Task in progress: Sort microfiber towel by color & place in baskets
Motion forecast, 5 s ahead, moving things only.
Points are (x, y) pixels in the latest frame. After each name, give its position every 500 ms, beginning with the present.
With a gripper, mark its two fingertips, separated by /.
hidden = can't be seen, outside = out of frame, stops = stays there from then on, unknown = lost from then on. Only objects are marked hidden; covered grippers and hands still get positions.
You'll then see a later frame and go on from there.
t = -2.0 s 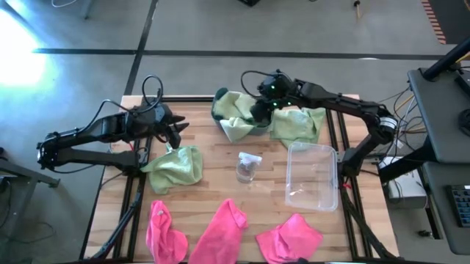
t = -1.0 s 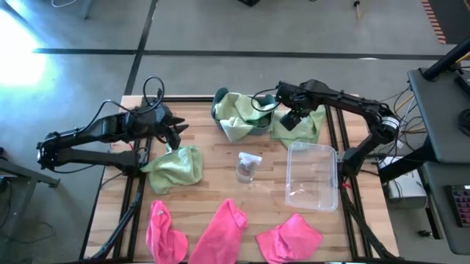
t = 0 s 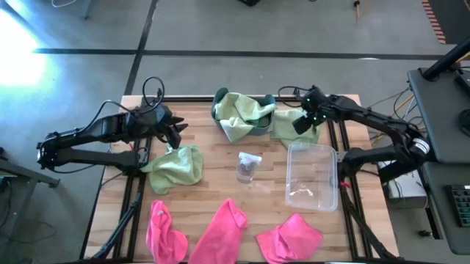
light green towel: (297, 126) (297, 126) (297, 126) (295, 127) (293, 128) (291, 122) (281, 96) (260, 102) (251, 106) stops
robot's right gripper: (301, 122)/(306, 120) (306, 121)/(311, 119) (305, 129)/(310, 126) (297, 132)/(301, 130) (297, 129)/(297, 128) (295, 117)/(295, 117) (289, 88)/(289, 88) (264, 91)/(264, 90) (244, 101)/(244, 100) (247, 100)/(250, 98) (247, 93)/(251, 90)

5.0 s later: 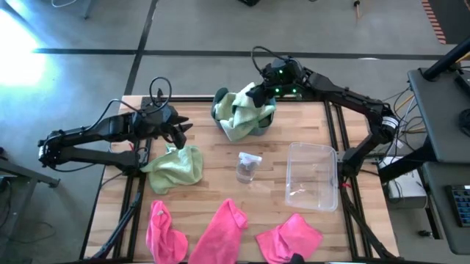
robot's left gripper: (189, 119)/(192, 124) (187, 120)/(191, 125) (186, 118)/(190, 123) (185, 117)/(188, 122) (174, 116)/(177, 121) (160, 114)/(163, 119) (151, 113)/(153, 119) stops
robot's right gripper: (247, 93)/(251, 90) (274, 126)/(278, 121) (277, 147)/(281, 141) (285, 167)/(289, 159) (279, 212)/(285, 207) (286, 239)/(293, 234) (291, 248)/(298, 243) (292, 256)/(298, 251) (293, 252)/(299, 247) (293, 252)/(297, 248) (294, 252)/(294, 252)

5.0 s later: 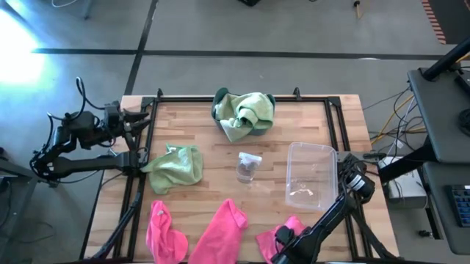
pink towel: (286, 241) (273, 230) (273, 210) (290, 189) (298, 178) (307, 171) (308, 167) (311, 178) (308, 181) (305, 183) (304, 183)
robot's right gripper: (294, 252)/(294, 252) (281, 238)/(281, 238) (280, 210)/(280, 210) (303, 180)/(303, 180) (310, 167)/(310, 167) (321, 158)/(321, 158) (322, 156)/(322, 156) (329, 166)/(329, 166) (321, 175)/(323, 172) (299, 191)/(302, 187) (271, 219)/(274, 214)

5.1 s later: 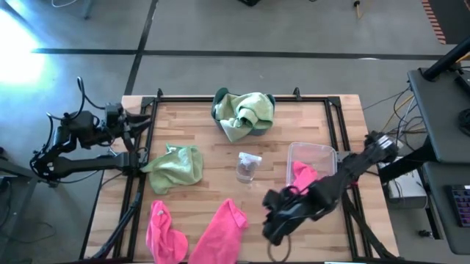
robot's left gripper: (152, 117)/(153, 122) (155, 126)/(155, 132) (155, 136)/(154, 141) stops
robot's right gripper: (264, 223)/(267, 217) (243, 230)/(245, 224) (246, 228)/(248, 223) (239, 228)/(241, 222) (236, 222)/(238, 214) (237, 222)/(240, 215) (241, 224)/(243, 216) (241, 225)/(243, 218) (241, 226)/(244, 219) (242, 225)/(243, 221) (241, 224)/(241, 224)

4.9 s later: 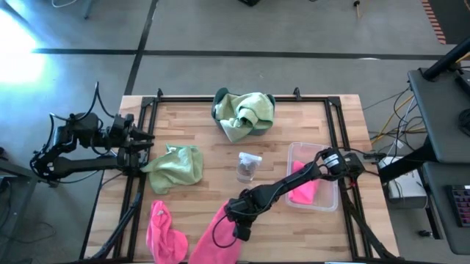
pink towel: (221, 237) (220, 235) (235, 195) (264, 175) (279, 173) (294, 171) (309, 169) (307, 170) (304, 171) (304, 173) (305, 176)
robot's left gripper: (156, 138)/(155, 144) (156, 138)/(155, 144) (155, 139)/(155, 145) (155, 139)/(155, 145) (155, 133)/(155, 138) (153, 122)/(154, 127) (151, 115)/(153, 120) (162, 121)/(165, 125) (164, 118)/(166, 122) (152, 118)/(153, 123) (137, 145)/(133, 151)
robot's right gripper: (242, 224)/(242, 223) (238, 220)/(238, 220) (251, 185)/(251, 185) (274, 161)/(274, 161) (306, 157)/(306, 157) (331, 162)/(331, 162) (345, 176)/(345, 176) (330, 171)/(330, 171) (320, 169)/(320, 168) (311, 175)/(314, 170) (273, 182)/(274, 177)

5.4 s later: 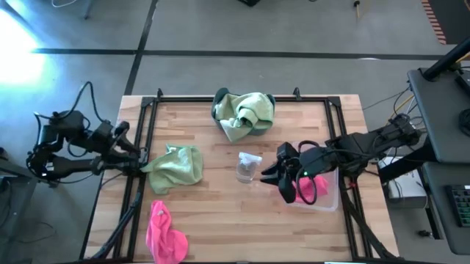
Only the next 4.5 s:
light green towel: (175, 168) (175, 168) (175, 168) (175, 168) (175, 168) (175, 168) (175, 168) (176, 168) (180, 165) (184, 164)
robot's left gripper: (142, 153)/(139, 159) (152, 130)/(153, 136) (157, 141)/(160, 145) (164, 149)/(167, 153) (172, 157)/(175, 160) (176, 163)/(179, 166) (178, 169)/(181, 173) (181, 170)/(185, 176) (187, 164)/(191, 169) (192, 164)/(193, 165)
robot's right gripper: (261, 179)/(262, 173) (272, 155)/(274, 149) (276, 130)/(277, 124) (274, 114)/(277, 108) stops

